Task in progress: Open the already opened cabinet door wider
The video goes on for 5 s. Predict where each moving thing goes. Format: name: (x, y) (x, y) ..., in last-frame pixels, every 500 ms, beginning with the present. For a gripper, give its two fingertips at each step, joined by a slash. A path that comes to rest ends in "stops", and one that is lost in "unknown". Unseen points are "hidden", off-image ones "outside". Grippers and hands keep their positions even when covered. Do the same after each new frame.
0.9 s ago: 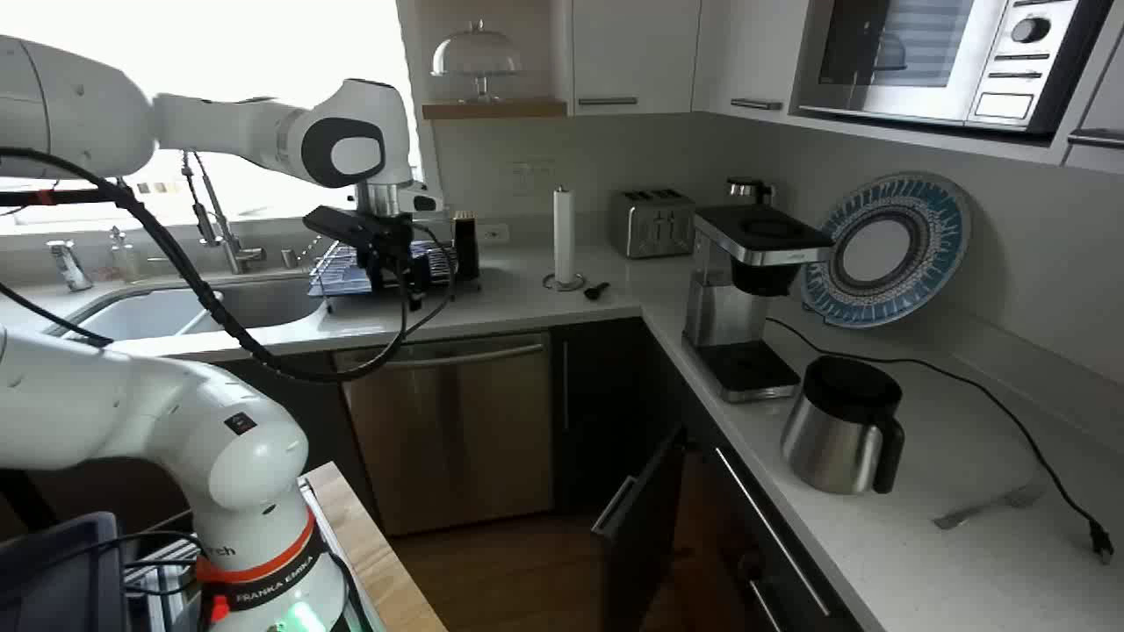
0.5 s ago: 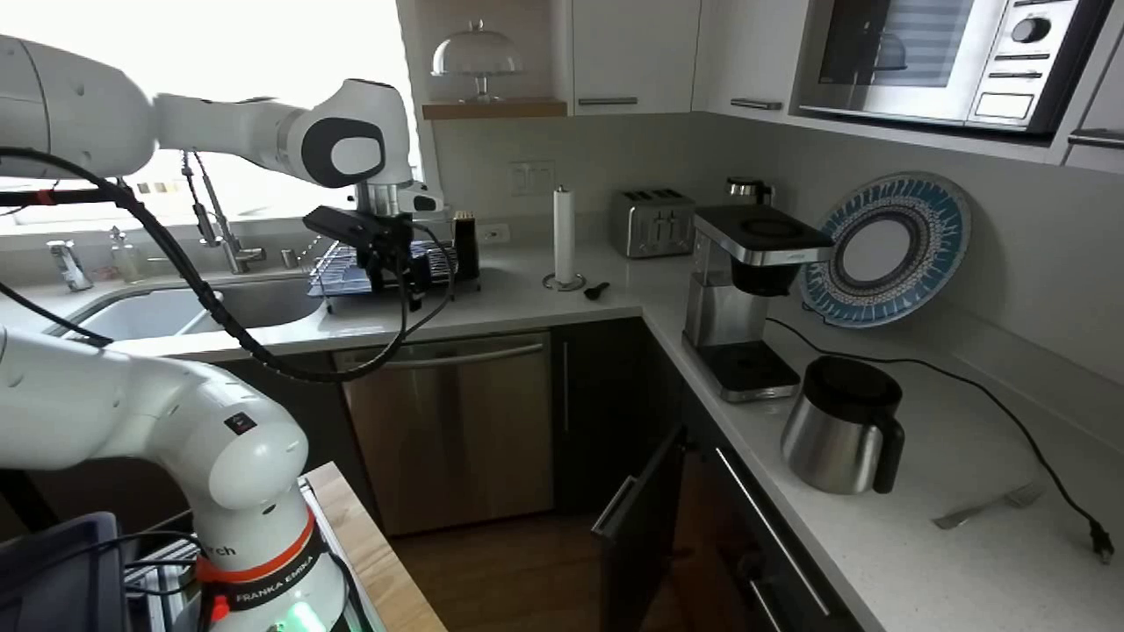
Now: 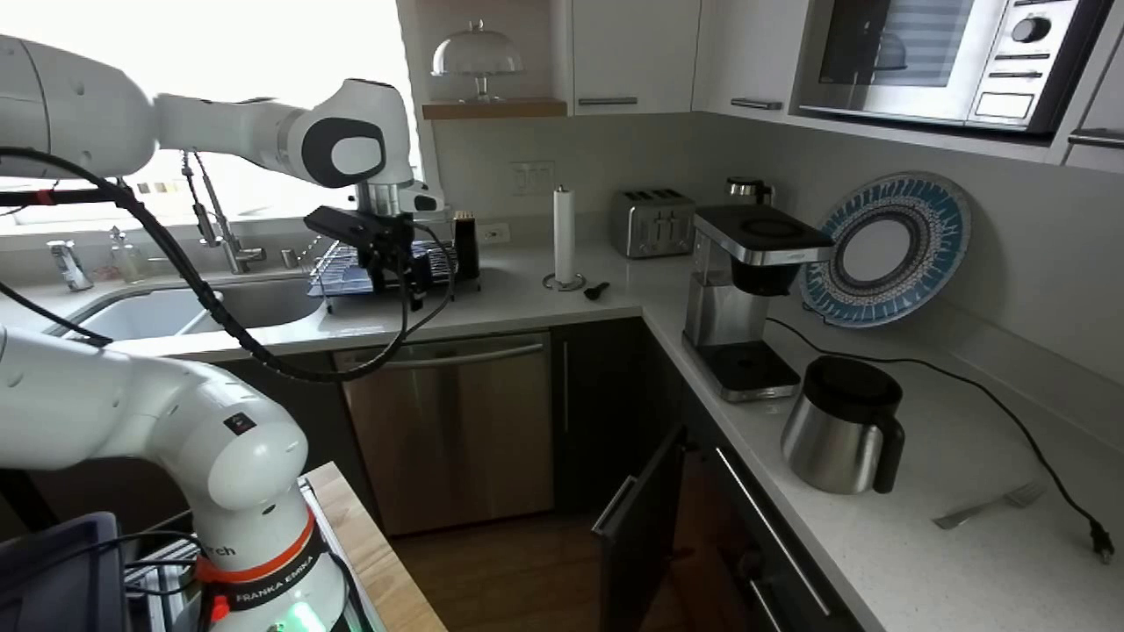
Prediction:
gripper: (419, 310)/(385, 295) (480, 325)/(448, 304) (555, 379)/(535, 348) (582, 424)/(578, 386) (588, 439)/(590, 399) (591, 444)/(596, 404) (619, 491)/(634, 453) (636, 508)/(652, 471) (640, 527)/(656, 492) (622, 533)/(640, 501) (606, 516)/(627, 488)

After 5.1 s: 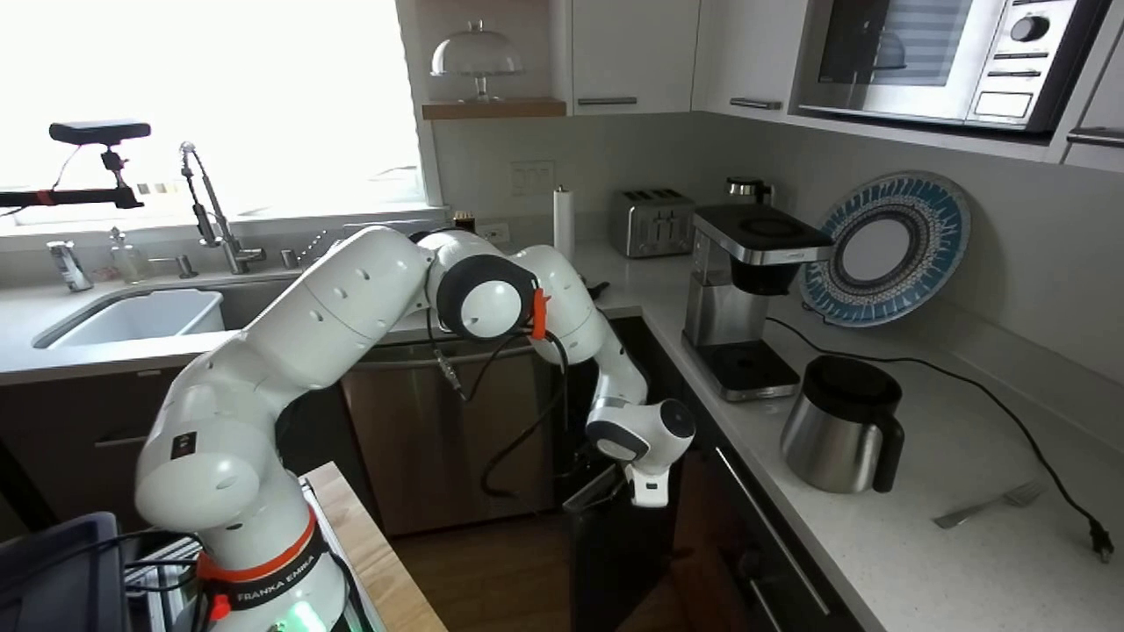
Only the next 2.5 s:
dark cabinet door: (625, 541) (609, 521) stops
gripper: (601, 509)/(624, 482) (586, 478)/(612, 457) (614, 492)/(639, 468) (638, 511)/(659, 479) (627, 517)/(638, 481) (619, 517)/(616, 484)

